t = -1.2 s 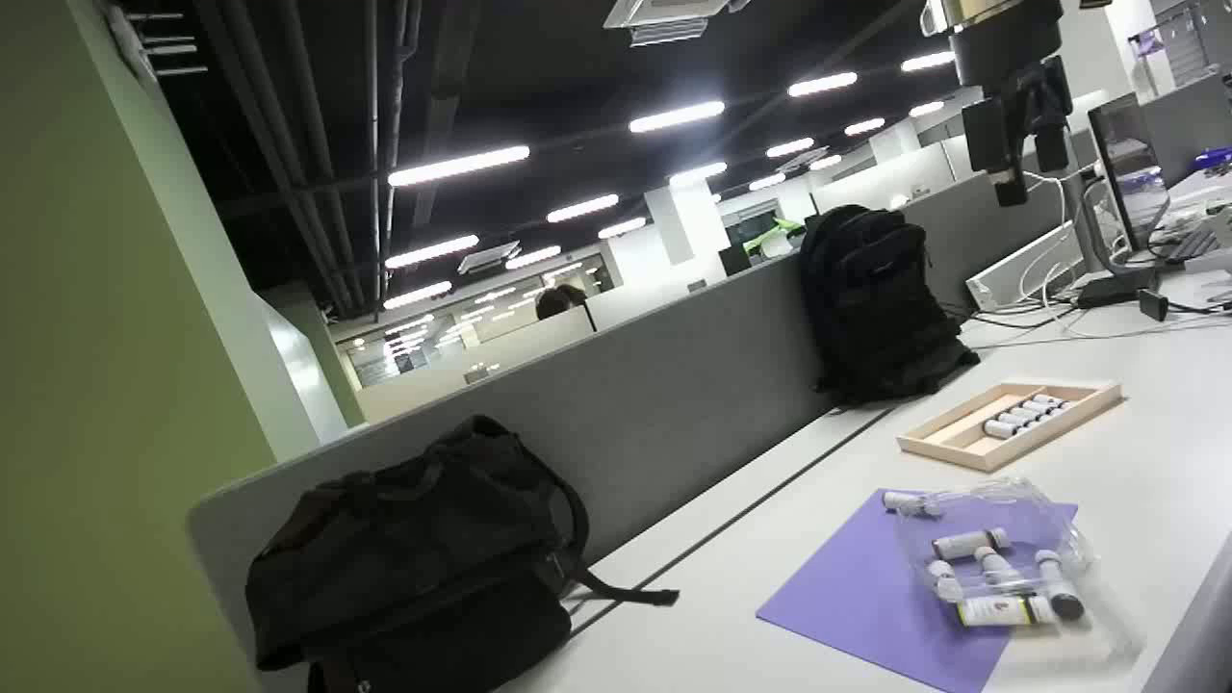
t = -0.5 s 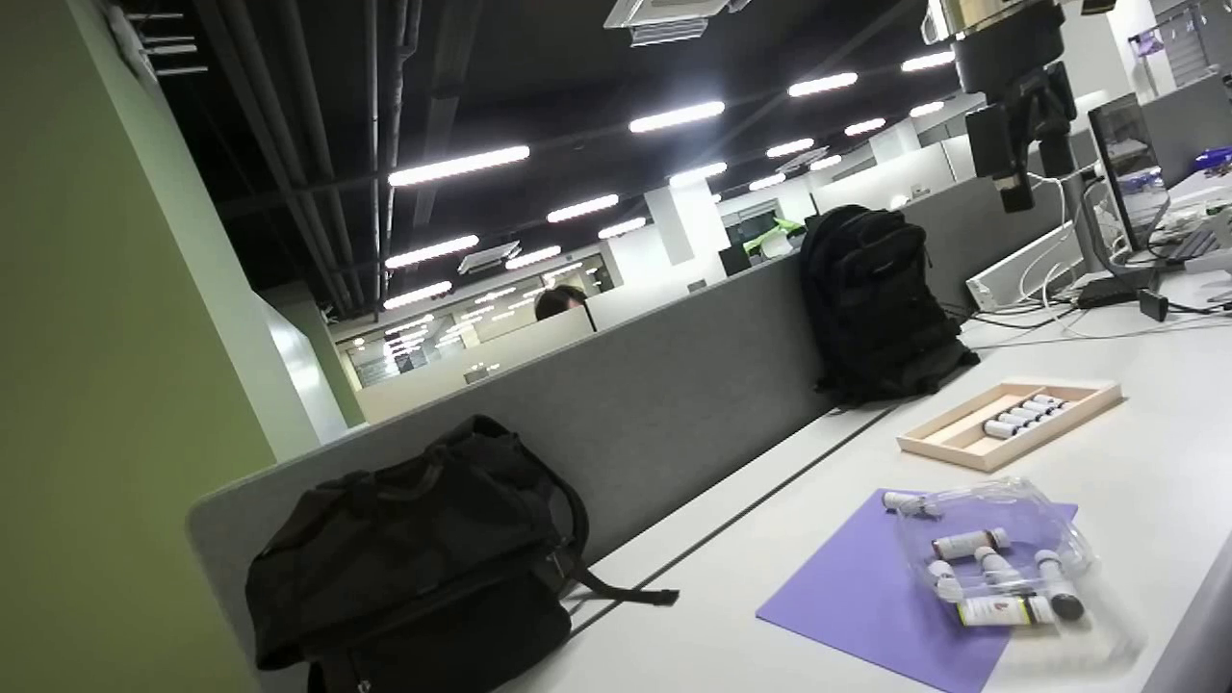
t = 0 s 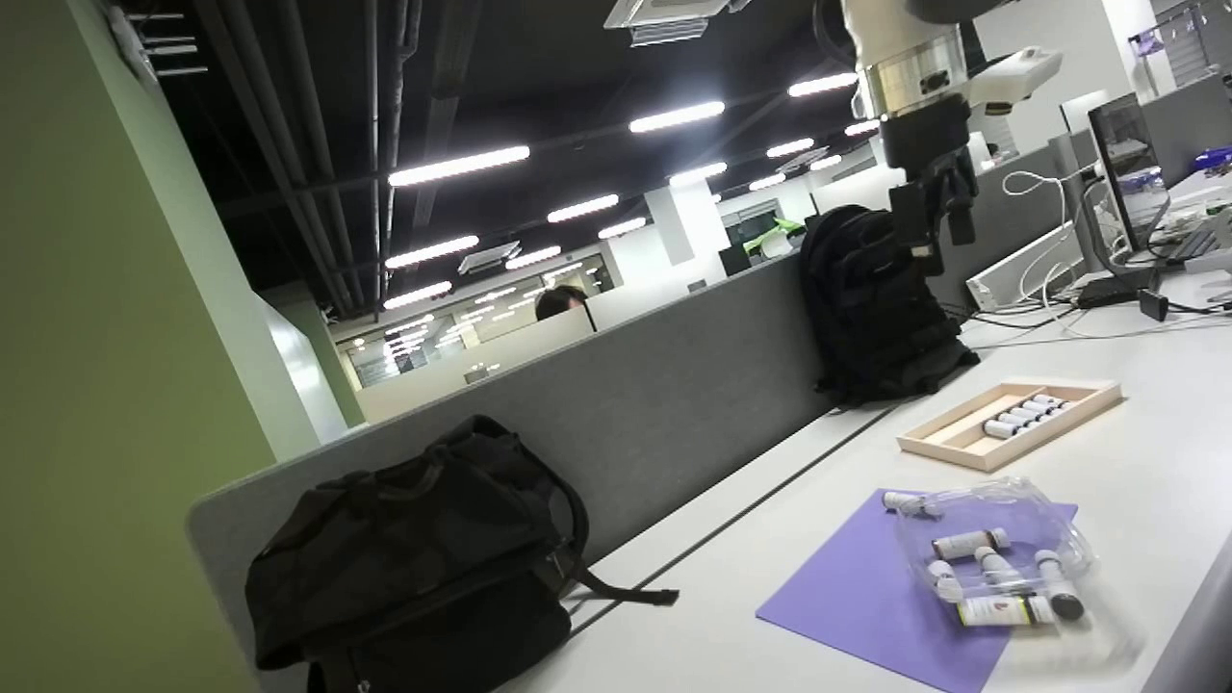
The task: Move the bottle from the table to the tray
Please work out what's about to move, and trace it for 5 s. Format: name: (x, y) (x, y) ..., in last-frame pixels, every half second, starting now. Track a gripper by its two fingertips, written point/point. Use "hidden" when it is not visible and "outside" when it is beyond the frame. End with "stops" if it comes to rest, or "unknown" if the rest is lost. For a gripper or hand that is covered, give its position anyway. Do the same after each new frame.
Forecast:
small white bottle: (911, 502) (911, 502) (911, 502) (911, 502) (911, 502) (911, 502) (911, 502) (911, 502) (912, 502) (922, 483) (934, 459)
gripper: (958, 244)/(930, 273) (894, 304)/(869, 332) (892, 304)/(867, 332) (893, 289)/(862, 311) (888, 297)/(857, 319) (937, 375)/(903, 400) (918, 448)/(883, 476) (923, 456)/(889, 485) (941, 492)/(915, 519) (932, 494)/(919, 507) (949, 453)/(937, 464)

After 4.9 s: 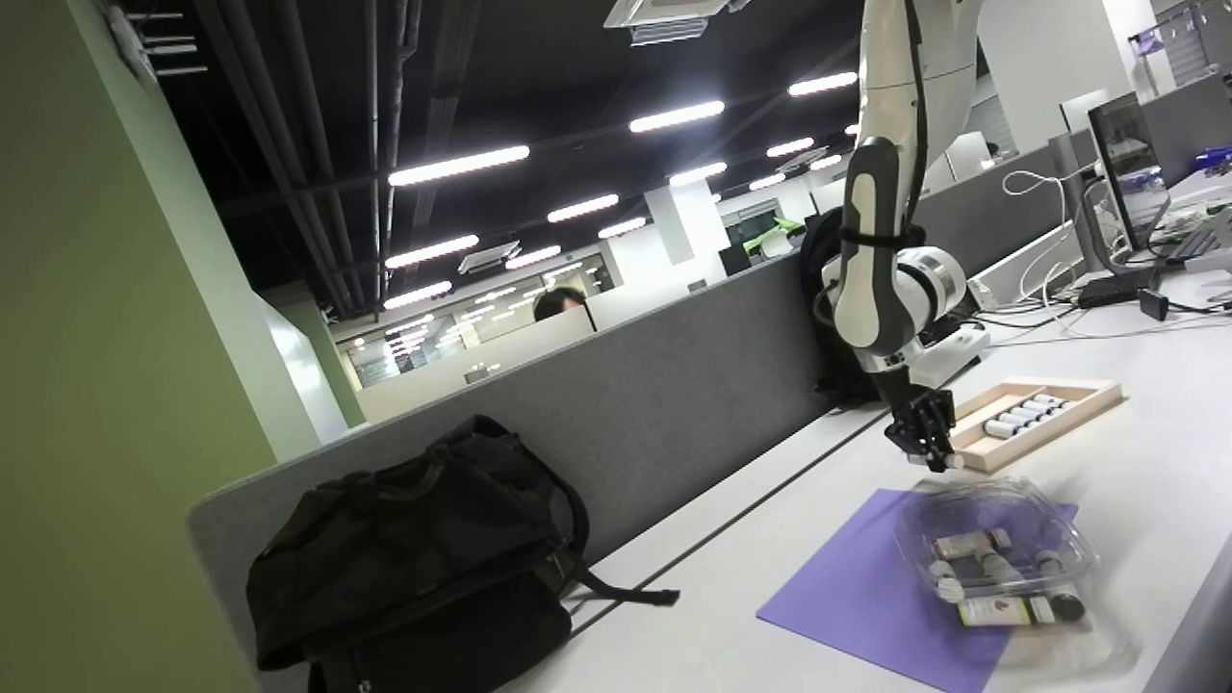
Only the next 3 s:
small white bottle: (934, 458) (936, 458) (937, 433) (947, 397) (949, 386) (952, 398) (956, 414)
gripper: (947, 458)/(935, 470) (949, 460)/(937, 472) (954, 431)/(939, 441) (961, 395)/(946, 404) (964, 384)/(949, 393) (964, 391)/(949, 399) (967, 412)/(952, 420)

